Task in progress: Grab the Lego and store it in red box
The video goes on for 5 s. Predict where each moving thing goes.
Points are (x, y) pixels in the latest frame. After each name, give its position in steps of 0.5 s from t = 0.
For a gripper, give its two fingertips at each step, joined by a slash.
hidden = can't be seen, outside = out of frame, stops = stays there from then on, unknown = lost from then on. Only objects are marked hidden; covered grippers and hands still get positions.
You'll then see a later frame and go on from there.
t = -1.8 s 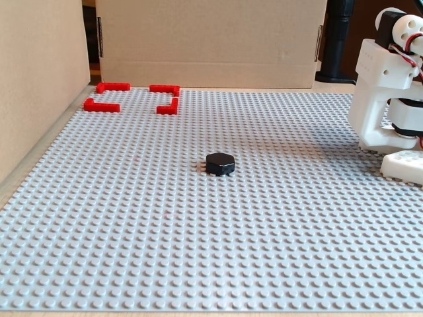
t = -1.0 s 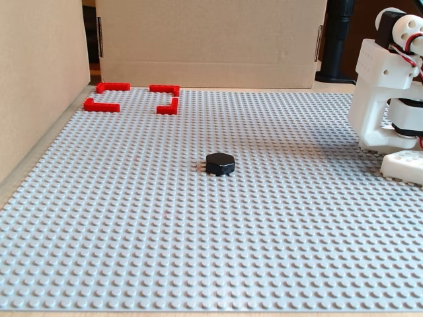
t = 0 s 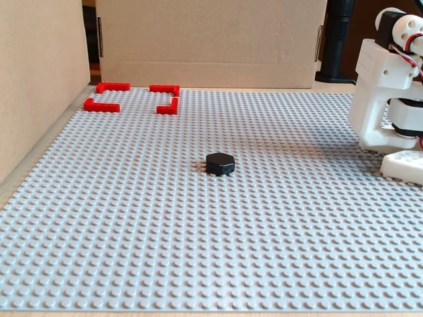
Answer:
white robot gripper: outside outside outside outside outside outside outside outside outside (225, 133)/(211, 117) (222, 153)/(210, 137)

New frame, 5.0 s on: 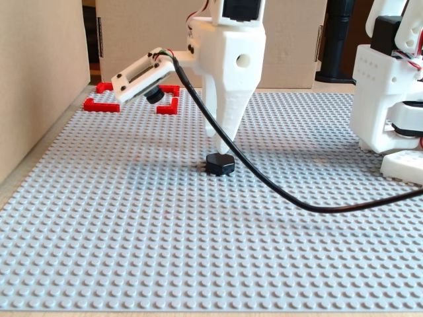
black hexagonal Lego piece: (220, 164) (223, 166) (223, 166) (223, 169) (221, 143) (211, 65) hidden hidden hidden hidden (142, 48)
white robot gripper: (222, 153)/(210, 137) (227, 178)/(213, 160) (232, 175)/(218, 161) (232, 174)/(221, 163) (230, 148)/(219, 138) (222, 68)/(210, 61) outside outside outside outside (136, 50)/(149, 48)

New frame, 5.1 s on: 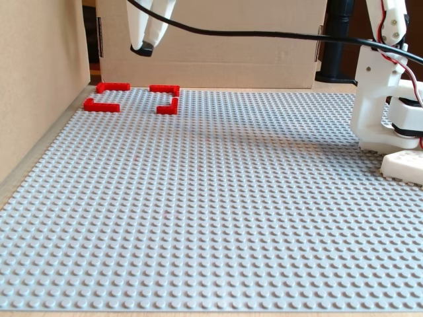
black hexagonal Lego piece: (142, 48) (143, 69) (143, 90) (143, 98) stops
white robot gripper: (136, 50)/(149, 48) (138, 67)/(152, 63) (140, 84)/(156, 79) (144, 85)/(156, 82) (147, 52)/(156, 51) outside outside outside outside outside outside

